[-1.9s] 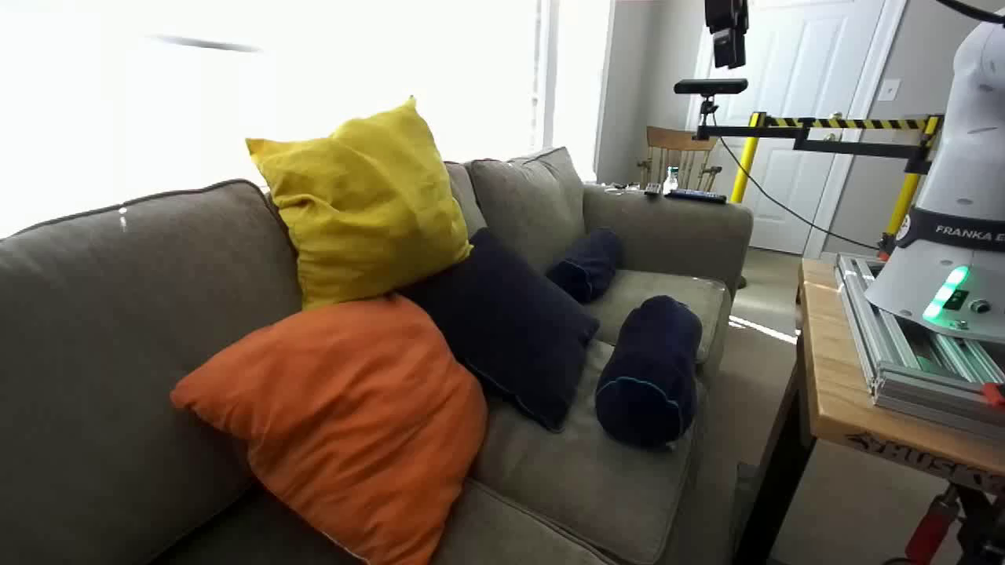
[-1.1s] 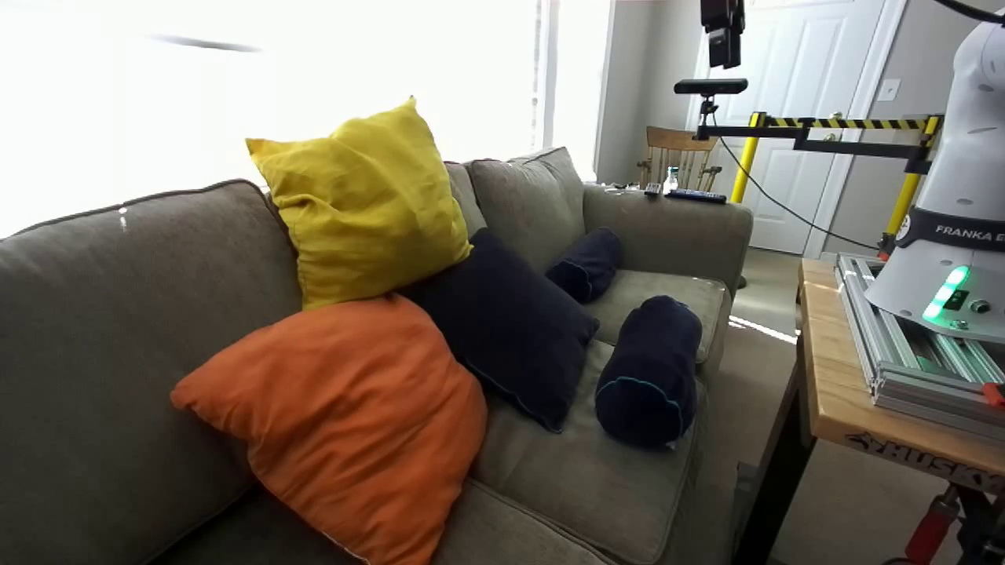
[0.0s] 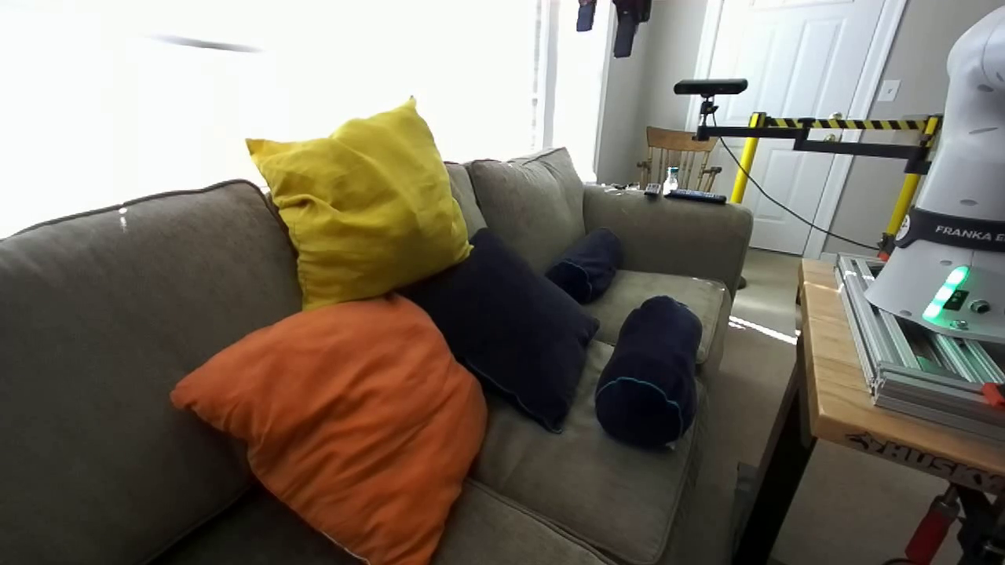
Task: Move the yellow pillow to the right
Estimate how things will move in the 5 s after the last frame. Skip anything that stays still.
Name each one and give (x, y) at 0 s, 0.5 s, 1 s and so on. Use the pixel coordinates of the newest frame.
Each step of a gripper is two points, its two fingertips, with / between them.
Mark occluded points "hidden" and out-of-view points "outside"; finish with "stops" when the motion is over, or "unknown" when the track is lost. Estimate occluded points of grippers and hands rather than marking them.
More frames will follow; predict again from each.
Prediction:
gripper: (619, 56)/(584, 34) (545, 15)/outside outside outside (535, 27)/(489, 4) (542, 41)/(509, 23) (535, 45)/(512, 19) (534, 45)/(512, 20) (548, 63)/(531, 57) (511, 83)/(490, 80) (494, 94)/(471, 92)

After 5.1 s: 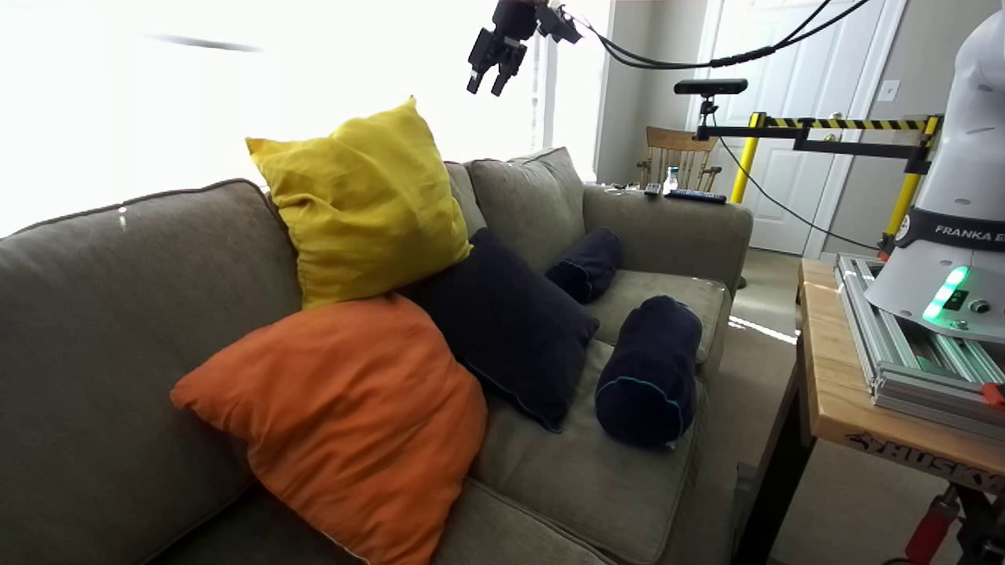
yellow pillow: (364, 204) (364, 204) (364, 204) (364, 204) (364, 207) (364, 210) (364, 208) (405, 195) (461, 179) (516, 163) (557, 163)
gripper: (495, 95)/(472, 93) (478, 112)/(456, 113) (453, 128)/(433, 131) (439, 145)/(423, 150) (433, 159)/(420, 167) (423, 173)/(414, 177) (420, 175)/(419, 175) (439, 142)/(438, 142) (493, 114)/(492, 114) (549, 80)/(548, 81) (585, 69)/(583, 70)

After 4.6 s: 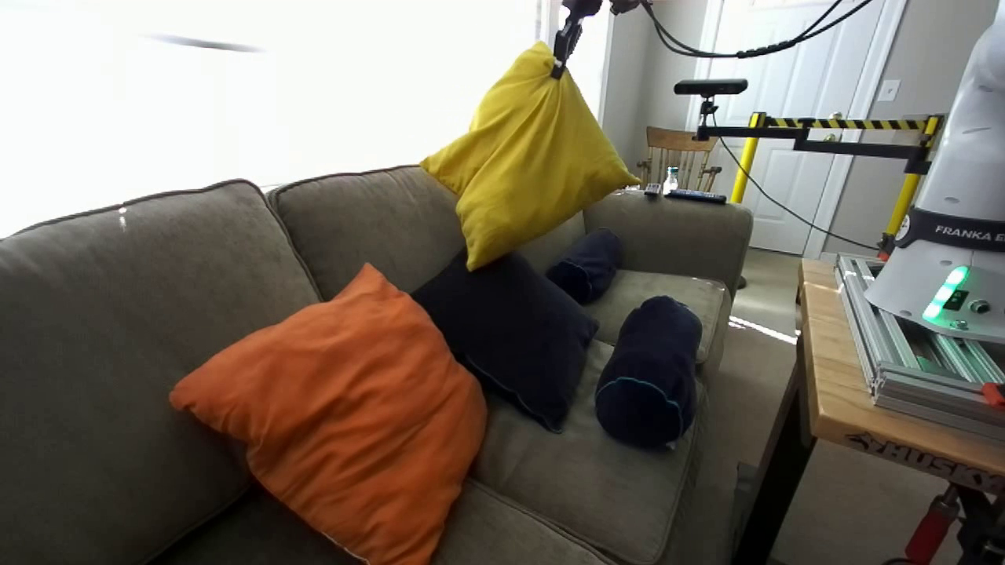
yellow pillow: (528, 160) (565, 163) (602, 167) (621, 195) (628, 239) (636, 284) stops
gripper: (557, 76)/(556, 76) (592, 69)/(591, 71) (627, 76)/(625, 77) (637, 86)/(635, 87) (656, 91)/(651, 94) (655, 84)/(636, 96) (623, 76)/(598, 85) (570, 68)/(541, 59) (576, 68)/(552, 55) (596, 62)/(578, 56) (596, 63)/(578, 57)

